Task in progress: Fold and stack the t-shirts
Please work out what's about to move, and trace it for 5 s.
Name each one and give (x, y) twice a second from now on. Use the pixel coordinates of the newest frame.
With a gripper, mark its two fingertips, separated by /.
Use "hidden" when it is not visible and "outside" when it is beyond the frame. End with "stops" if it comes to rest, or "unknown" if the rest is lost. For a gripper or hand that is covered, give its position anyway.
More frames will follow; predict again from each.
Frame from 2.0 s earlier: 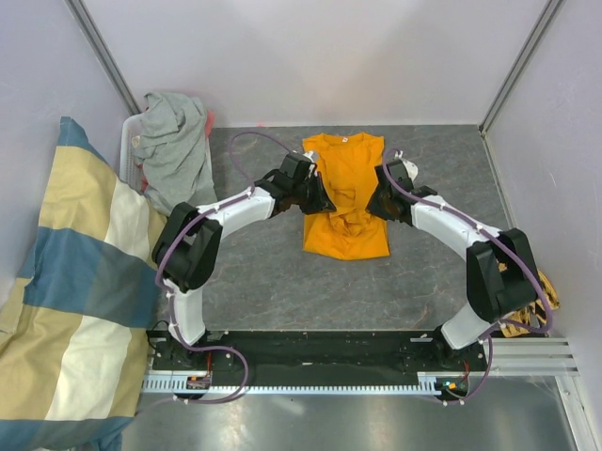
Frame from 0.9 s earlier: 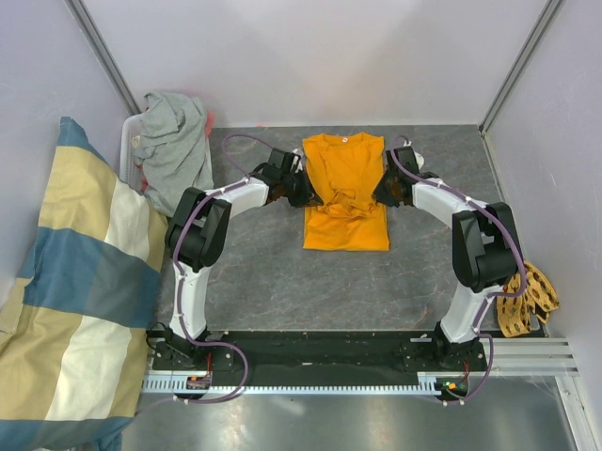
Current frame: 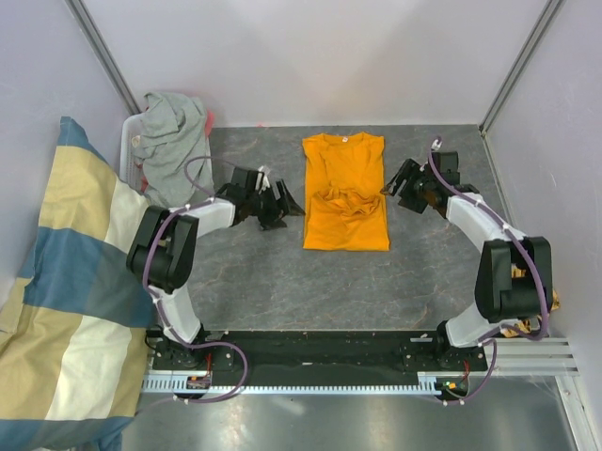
orange t-shirt: (345, 194) (345, 194) (345, 194) (345, 194) (345, 194) (345, 194) (344, 195) (336, 211) (328, 229) (327, 223) (328, 217)
robot's left gripper: (286, 224)/(304, 213) (287, 244)/(305, 236) (302, 245)/(310, 242) (304, 246)/(310, 243) (308, 244)/(308, 244) (309, 244)/(309, 244) (309, 244)/(309, 244) (295, 265)/(295, 265) (287, 297)/(287, 297) (293, 262)/(293, 262) (298, 207)/(298, 207)
robot's right gripper: (382, 191)/(399, 202) (382, 225)/(400, 234) (383, 244)/(401, 254) (380, 238)/(396, 247) (378, 236)/(395, 244) (385, 246)/(391, 249) (386, 246)/(386, 246) (377, 266)/(377, 266) (374, 289)/(374, 289) (374, 258)/(374, 258) (362, 207)/(362, 207)

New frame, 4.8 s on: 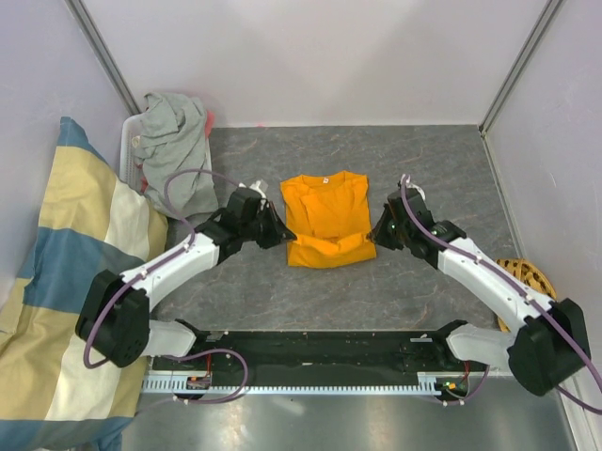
orange t-shirt: (327, 220) (328, 213) (329, 206) (329, 200) (328, 200) (326, 200) (323, 200) (320, 216) (318, 223) stops
robot's left gripper: (295, 237)/(295, 237) (299, 197)/(299, 197) (291, 186)/(291, 186) (277, 188)/(295, 175) (258, 181)/(277, 167) (266, 230)/(285, 219) (262, 237)/(281, 227) (260, 243)/(278, 233) (260, 246)/(279, 236) (260, 250)/(279, 239) (260, 256)/(279, 245)
robot's right gripper: (369, 237)/(369, 237) (359, 196)/(359, 196) (364, 181)/(364, 181) (354, 167)/(367, 173) (372, 173)/(389, 183) (370, 215)/(386, 223) (357, 221)/(363, 223) (324, 260)/(327, 260) (300, 243)/(324, 242) (333, 187)/(356, 184) (326, 196)/(346, 190)

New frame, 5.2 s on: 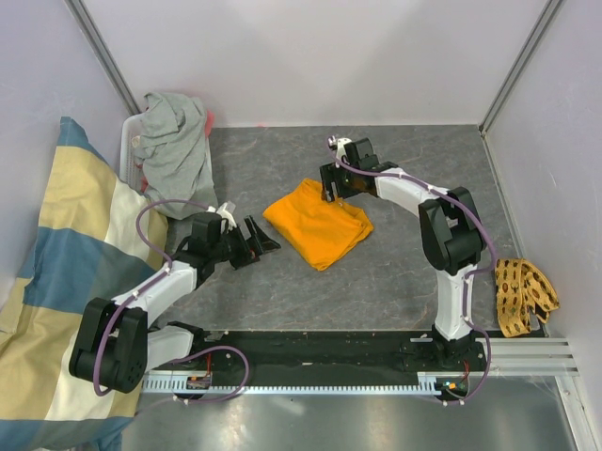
orange t-shirt: (318, 223) (321, 219) (324, 215) (341, 205) (379, 186) (418, 167) (446, 155) (462, 153) stops
robot's left gripper: (259, 257)/(279, 246) (259, 261)/(278, 250) (259, 262)/(278, 251) (260, 263)/(279, 252) (264, 265)/(282, 254) (272, 264)/(290, 250) (272, 264)/(290, 250) (273, 263)/(291, 250) (274, 263)/(292, 250) (272, 254)/(290, 242) (239, 224)/(264, 219)
robot's right gripper: (324, 198)/(343, 192) (330, 214)/(346, 208) (340, 214)/(340, 214) (351, 192)/(351, 192) (406, 164)/(406, 164) (452, 158)/(452, 158) (468, 153)/(468, 153) (486, 156)/(486, 156) (472, 153)/(500, 155) (461, 112)/(492, 119) (398, 162)/(431, 168)

